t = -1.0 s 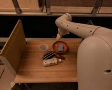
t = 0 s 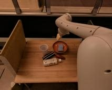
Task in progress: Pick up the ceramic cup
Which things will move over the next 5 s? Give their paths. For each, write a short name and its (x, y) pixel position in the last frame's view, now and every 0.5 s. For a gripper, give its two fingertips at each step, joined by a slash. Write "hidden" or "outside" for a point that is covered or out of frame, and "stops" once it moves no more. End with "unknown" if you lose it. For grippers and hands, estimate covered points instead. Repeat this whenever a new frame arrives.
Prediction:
robot's right gripper: (57, 41)/(66, 34) (57, 41)/(66, 34) (57, 41)/(66, 34) (53, 42)/(62, 35) (50, 45)/(58, 38) (48, 46)/(55, 39) (44, 48)/(51, 41) (44, 48)/(50, 42) (47, 47)/(54, 41) (46, 48)/(53, 42) (44, 50)/(50, 44)

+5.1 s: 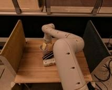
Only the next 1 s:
robot's right gripper: (44, 51)/(50, 45) (44, 49)/(46, 47) (44, 47)/(44, 46)

